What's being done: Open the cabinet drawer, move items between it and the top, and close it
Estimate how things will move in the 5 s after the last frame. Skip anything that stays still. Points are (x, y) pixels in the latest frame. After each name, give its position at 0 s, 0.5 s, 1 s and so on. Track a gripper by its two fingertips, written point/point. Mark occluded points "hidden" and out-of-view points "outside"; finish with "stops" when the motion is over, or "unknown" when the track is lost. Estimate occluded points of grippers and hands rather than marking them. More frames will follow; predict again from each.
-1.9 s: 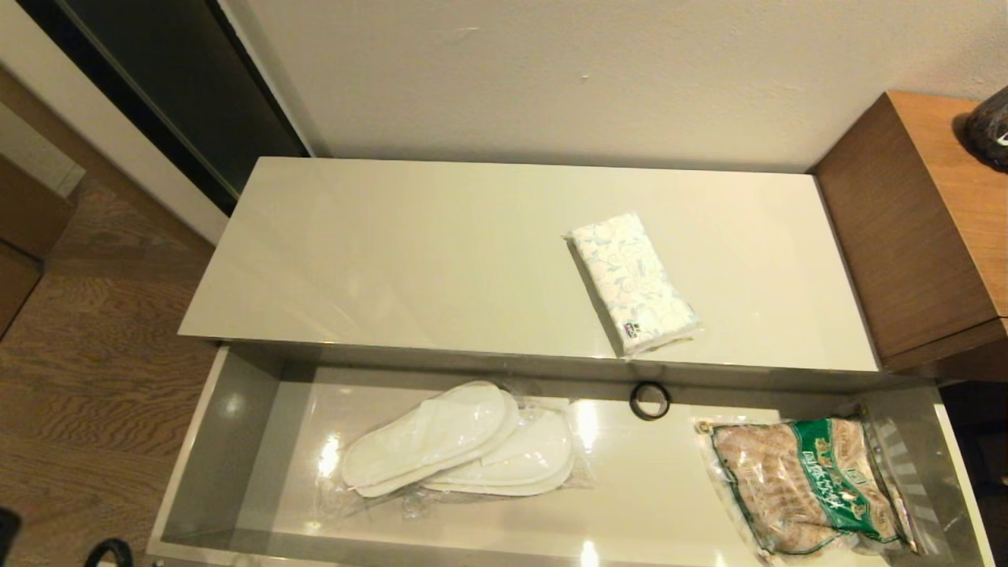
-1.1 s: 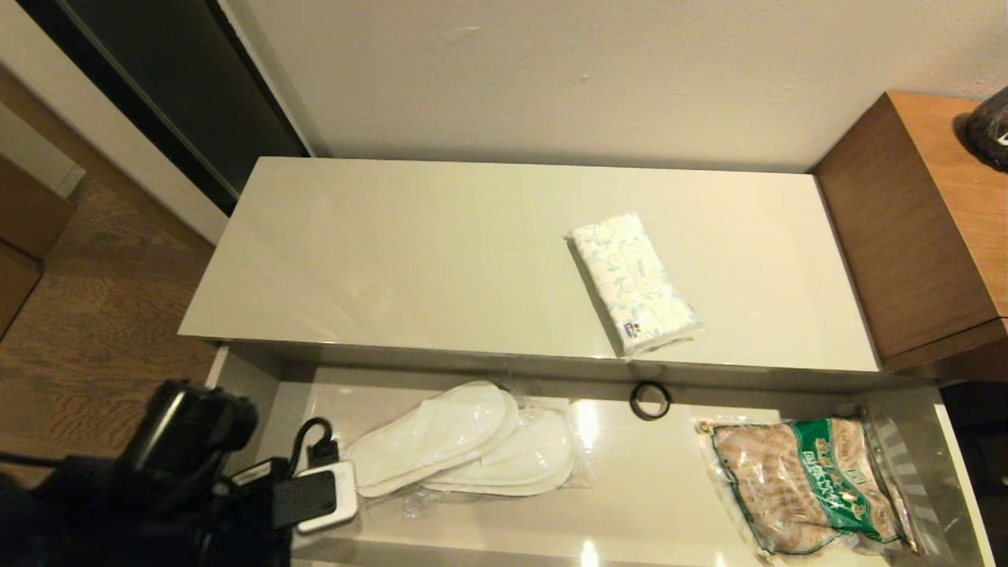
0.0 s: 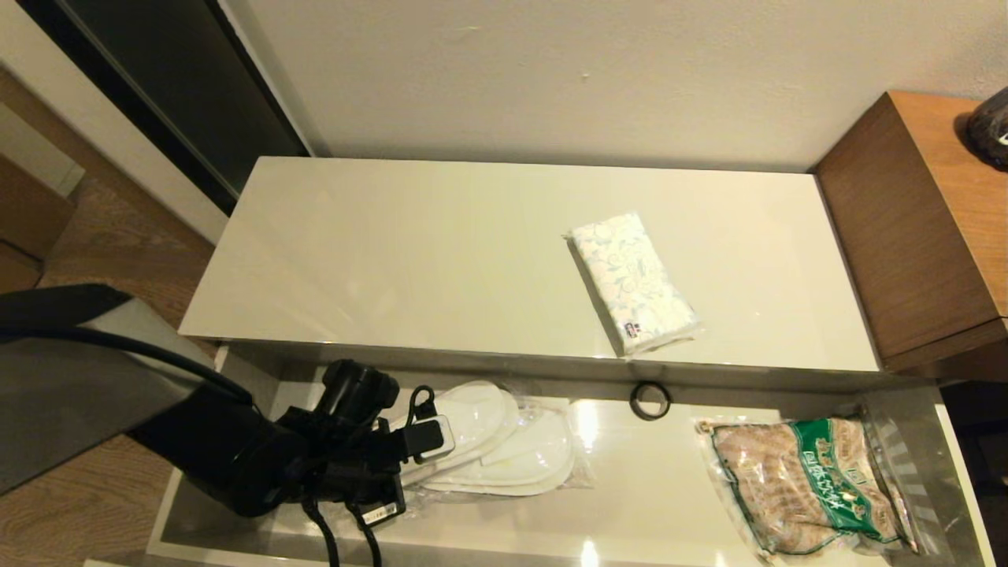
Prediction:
white slippers in plastic bag: (455, 444) (455, 444) (455, 444) (455, 444) (455, 444) (455, 444) (455, 444) (456, 443) (455, 439) (460, 440) (465, 420)
left gripper: (438, 441)/(405, 501) (456, 442)/(424, 498) (462, 441)/(434, 493) (464, 438)/(439, 487) (465, 434)/(442, 481) (466, 432)/(445, 476) (463, 435)/(447, 469) (457, 440)/(449, 457) (450, 439)/(446, 450) (450, 440)/(445, 451) (449, 418)/(444, 429)

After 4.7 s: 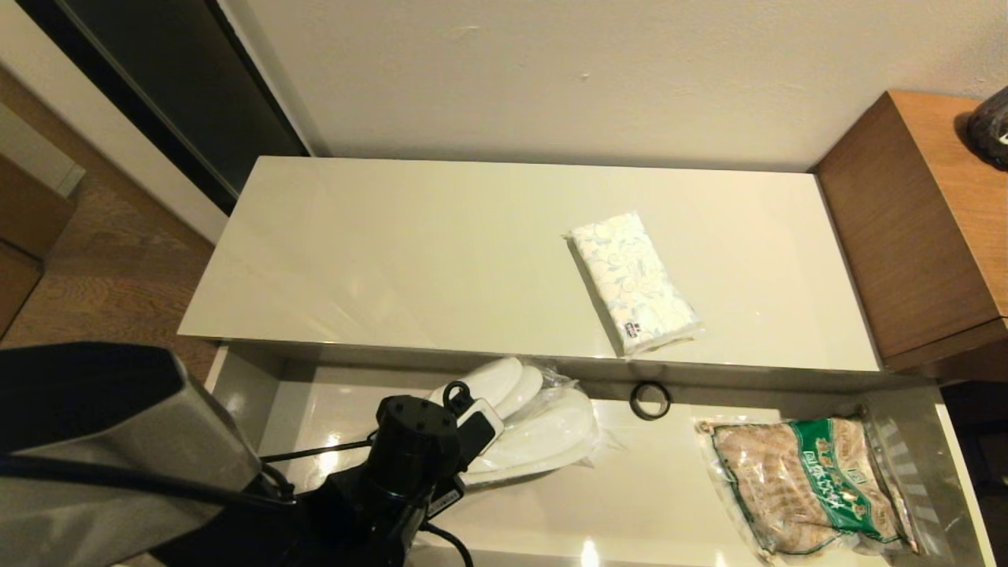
white slippers in plastic bag: (465, 441) (465, 401) (465, 360) (463, 321) (445, 292) (427, 263) (414, 245) stops
left gripper: (452, 441)/(447, 452) (447, 397)/(441, 409) (441, 353)/(435, 366) (436, 310)/(430, 324) (428, 283)/(422, 296) (420, 256)/(415, 267) (420, 226)/(410, 251) (431, 193)/(409, 252) (407, 213)/(384, 315) (206, 199)/(248, 340) outside

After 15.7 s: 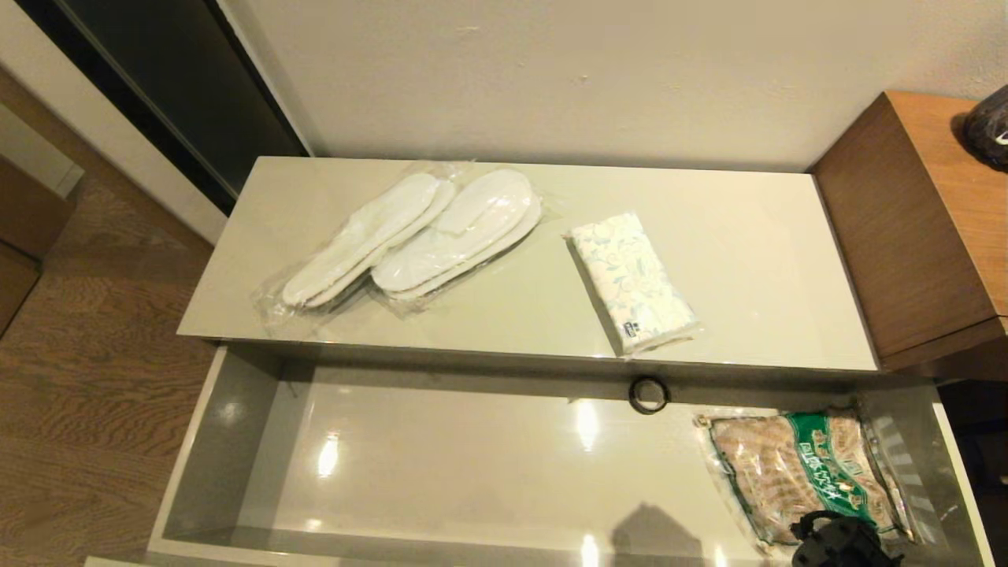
glossy beige cabinet drawer: (561, 466) (565, 421) (567, 393) (567, 382) stops
right gripper: outside (737, 466)/(795, 460) (737, 410)/(796, 404) (798, 381)/(863, 360) (899, 387)/(972, 343) outside outside outside outside outside outside

